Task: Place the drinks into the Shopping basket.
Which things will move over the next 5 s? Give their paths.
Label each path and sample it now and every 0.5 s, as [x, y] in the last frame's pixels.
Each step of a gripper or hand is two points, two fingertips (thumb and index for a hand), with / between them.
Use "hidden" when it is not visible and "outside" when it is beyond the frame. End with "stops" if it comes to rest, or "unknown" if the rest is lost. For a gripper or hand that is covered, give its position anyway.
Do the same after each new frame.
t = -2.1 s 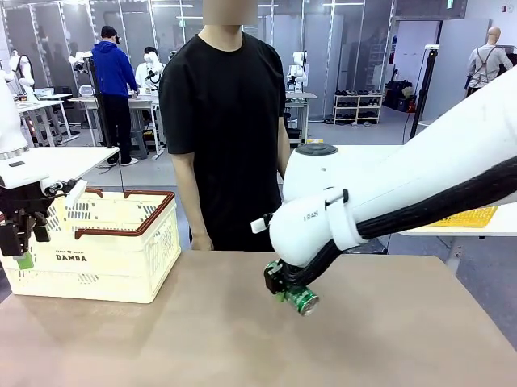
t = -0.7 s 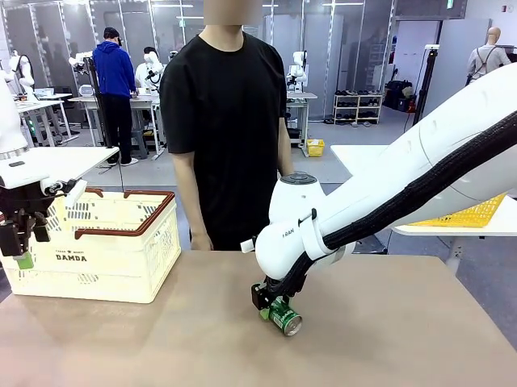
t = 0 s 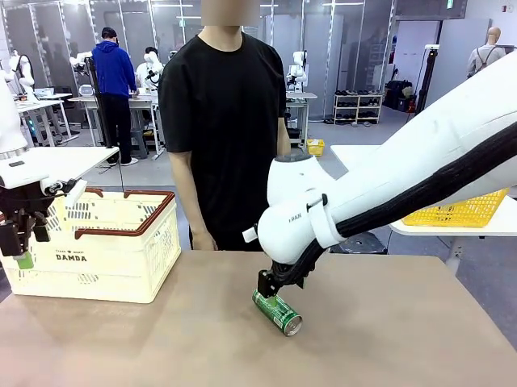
blue drink can: hidden [259, 227] [273, 211] [275, 210] [275, 209] [286, 235] [296, 263] [299, 277] stops
hand on the left: [217, 252]/[211, 263] [259, 218]/[267, 232] [271, 205]/[281, 219] [271, 202]/[281, 217] [271, 202]/[280, 214] [280, 223]/[289, 239] [288, 246]/[297, 267] [288, 256]/[292, 279] [271, 248]/[270, 260] [274, 245]/[269, 252] [263, 243]/[260, 250]
hand on the right: outside [293, 219]/[294, 226] [297, 220]/[295, 226] [296, 220]/[295, 227] [295, 220]/[294, 227] [299, 218]/[298, 224] [301, 215]/[300, 220] [304, 210]/[304, 216] [323, 210]/[322, 215] [343, 179]/[347, 185] [410, 177]/[420, 178]
robot's left gripper: [28, 266]/[46, 240] [28, 265]/[46, 240] [27, 265]/[45, 240] [28, 265]/[46, 240] [50, 257]/[70, 232] [141, 247]/[163, 220] [201, 260]/[224, 236] [208, 256]/[232, 233] [140, 257]/[168, 232] [129, 273]/[157, 246] [157, 270]/[185, 244]
robot's right gripper: [300, 285]/[273, 301] [360, 263]/[332, 282] [440, 275]/[409, 293] [448, 276]/[418, 294] stops

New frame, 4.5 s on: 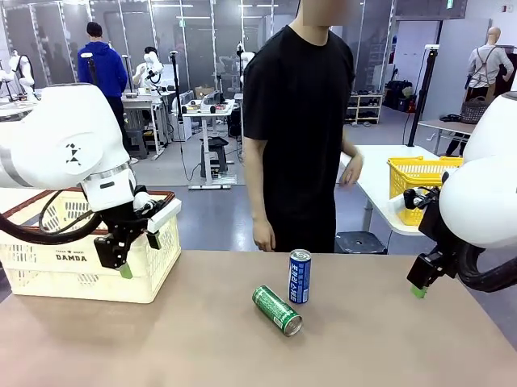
blue drink can: hidden hidden [424, 143] [355, 177] [288, 202] hidden [204, 244] hidden hidden hidden hidden
hand on the left: [274, 245]/[269, 252] [263, 243]/[260, 250] [249, 243]/[246, 250] [266, 218]/[269, 231] [273, 202]/[282, 216] [232, 228]/[234, 242] [203, 240]/[199, 252] [202, 241]/[197, 253] [209, 241]/[205, 253] [225, 240]/[220, 252] [241, 239]/[236, 251]
hand on the right: [343, 179]/[347, 185] [410, 177]/[420, 178] [427, 152]/[444, 143] [357, 166]/[371, 166] [291, 193]/[300, 204] [292, 213]/[294, 221] [288, 212]/[289, 218] [289, 210]/[290, 216] [298, 210]/[298, 216] [311, 212]/[310, 217] [324, 212]/[321, 218]
robot's left gripper: [129, 273]/[157, 246] [157, 270]/[185, 244] [205, 270]/[234, 248] [218, 270]/[246, 249] [218, 270]/[246, 248] [234, 284]/[265, 264] [249, 297]/[282, 279] [257, 311]/[289, 295] [258, 319]/[290, 304] [260, 319]/[287, 306] [268, 317]/[279, 311]

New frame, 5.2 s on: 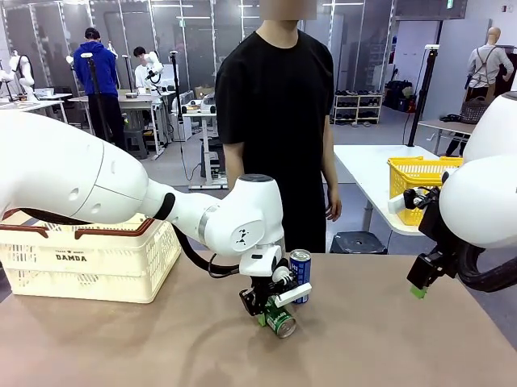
green drink can: [274, 312] [267, 314] [254, 281] [222, 241] [168, 216] [132, 214] [125, 212] [125, 213] [119, 209] [115, 199] [118, 210]
blue drink can: hidden hidden hidden hidden [220, 242] [204, 242] [195, 242] [194, 243] [192, 242] [194, 244] [197, 244]
hand on the left: [246, 238]/[242, 251] [254, 237]/[250, 250] [251, 236]/[245, 250] [244, 236]/[235, 250] [226, 237]/[213, 251] [212, 238]/[198, 250] [202, 238]/[187, 249] [200, 239]/[186, 250] [198, 238]/[184, 249] [200, 239]/[186, 251] [204, 240]/[190, 251]
hand on the right: [330, 213]/[326, 219] [342, 219]/[338, 223] [338, 221]/[335, 227] [329, 222]/[326, 227] [317, 223]/[314, 228] [303, 223]/[300, 229] [292, 221]/[289, 227] [288, 219]/[285, 225] [286, 219]/[284, 224] [289, 219]/[287, 226] [293, 219]/[290, 225]
robot's left gripper: [271, 316]/[276, 313] [257, 320]/[276, 311] [245, 284]/[265, 275] [213, 250]/[232, 240] [159, 228]/[175, 217] [129, 226]/[143, 212] [124, 225]/[137, 211] [125, 226]/[138, 212] [114, 220]/[125, 207] [116, 210]/[125, 198] [119, 221]/[128, 210]

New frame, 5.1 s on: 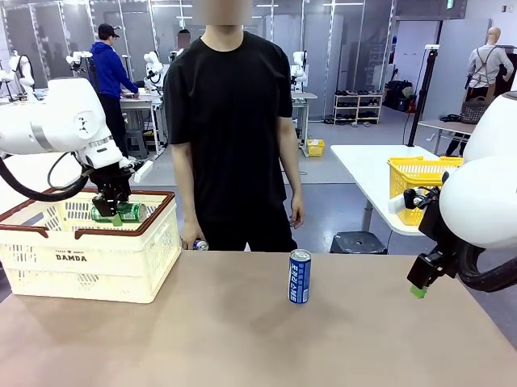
green drink can: [119, 212] [122, 228] [124, 244] [124, 247] [123, 251] [123, 253] [120, 257] stops
robot's left gripper: [119, 223]/[128, 212] [125, 238]/[133, 228] [128, 250]/[136, 239] [128, 256]/[136, 245] [127, 257]/[136, 247] [126, 259]/[135, 249] [121, 265]/[129, 255] [123, 263]/[131, 253] [125, 265]/[133, 254] [123, 265]/[131, 256] [120, 266]/[130, 253]

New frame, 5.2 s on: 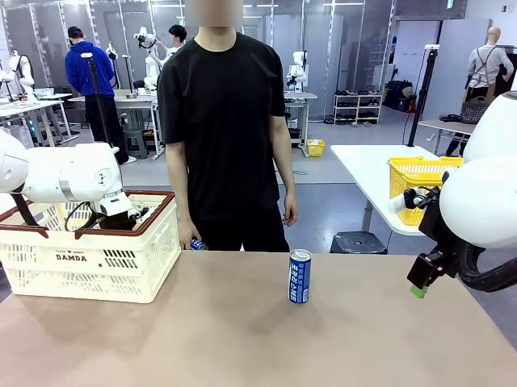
blue drink can: [196, 245] [199, 245] [199, 245] [198, 245] [197, 244] [198, 244] [199, 245] [206, 243] [216, 240] [228, 235] [219, 241]
hand on the left: [200, 239]/[187, 251] [203, 240]/[190, 251] [203, 240]/[191, 251] [202, 240]/[189, 251] [201, 239]/[188, 251] [202, 239]/[189, 251] [204, 239]/[191, 251] [210, 237]/[199, 250] [220, 234]/[211, 248] [231, 228]/[225, 245] [222, 233]/[214, 248]
robot's left gripper: [118, 266]/[130, 251] [116, 260]/[128, 245] [113, 248]/[126, 233] [111, 240]/[124, 224] [111, 242]/[124, 226] [111, 238]/[124, 222] [98, 199]/[111, 181] [60, 206]/[81, 184] [46, 266]/[76, 239] [47, 272]/[78, 245] [64, 261]/[97, 234]

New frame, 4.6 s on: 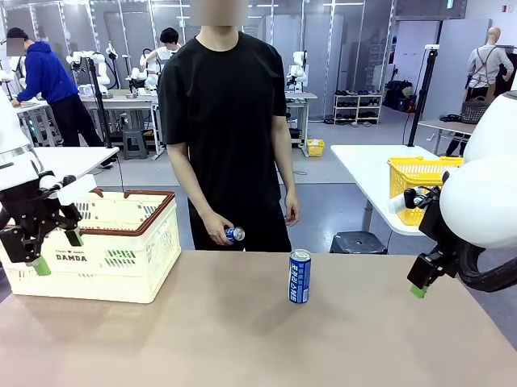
blue drink can: [230, 234] [216, 242] [208, 246] stops
hand on the left: [233, 226]/[228, 244] [219, 235]/[211, 249] [211, 238]/[202, 251] [208, 238]/[199, 251] stops
robot's left gripper: [47, 272]/[78, 245] [81, 251]/[113, 225] [175, 220]/[200, 199] [232, 224]/[256, 206] [263, 238]/[286, 220] [274, 242]/[296, 224] [275, 238]/[296, 220] [274, 240]/[296, 222] [277, 245]/[298, 227] [286, 257]/[307, 239] [287, 260]/[307, 242]

